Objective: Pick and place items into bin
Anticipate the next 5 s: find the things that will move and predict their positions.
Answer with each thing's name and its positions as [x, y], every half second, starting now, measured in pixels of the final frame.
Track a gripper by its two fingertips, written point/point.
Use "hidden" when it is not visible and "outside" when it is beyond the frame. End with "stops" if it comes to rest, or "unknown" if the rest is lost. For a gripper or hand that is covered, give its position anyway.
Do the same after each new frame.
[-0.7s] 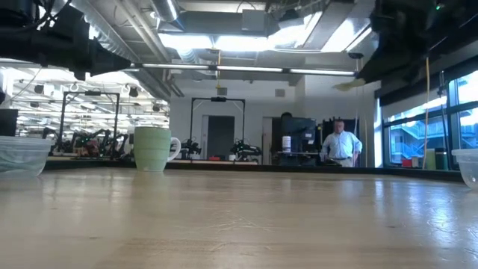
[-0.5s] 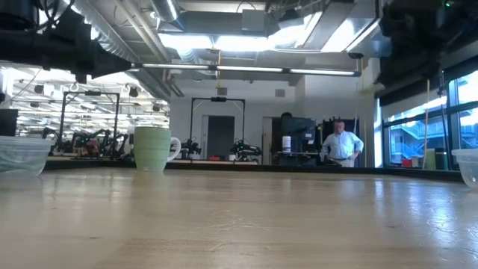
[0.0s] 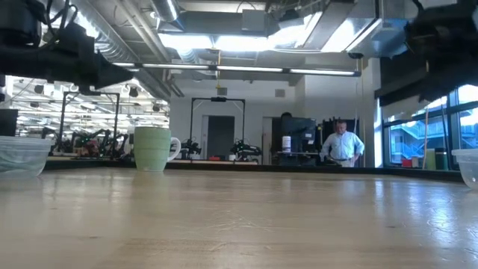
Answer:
robot's left gripper: [132, 76]/[133, 74] [132, 85]/[132, 84] stops
robot's right gripper: [418, 104]/[418, 104] outside outside outside [387, 85]/[396, 88] [387, 58]/[385, 66] [416, 21]/[404, 35] [421, 10]/[406, 23] [414, 19]/[399, 29] [391, 34]/[382, 42] [388, 39]/[378, 46]

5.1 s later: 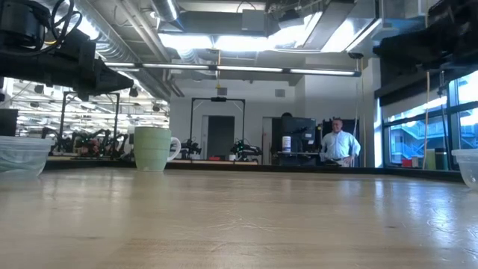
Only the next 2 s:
robot's right gripper: [381, 43]/[373, 49] [371, 65]/[365, 71] [368, 75]/[364, 80] stops

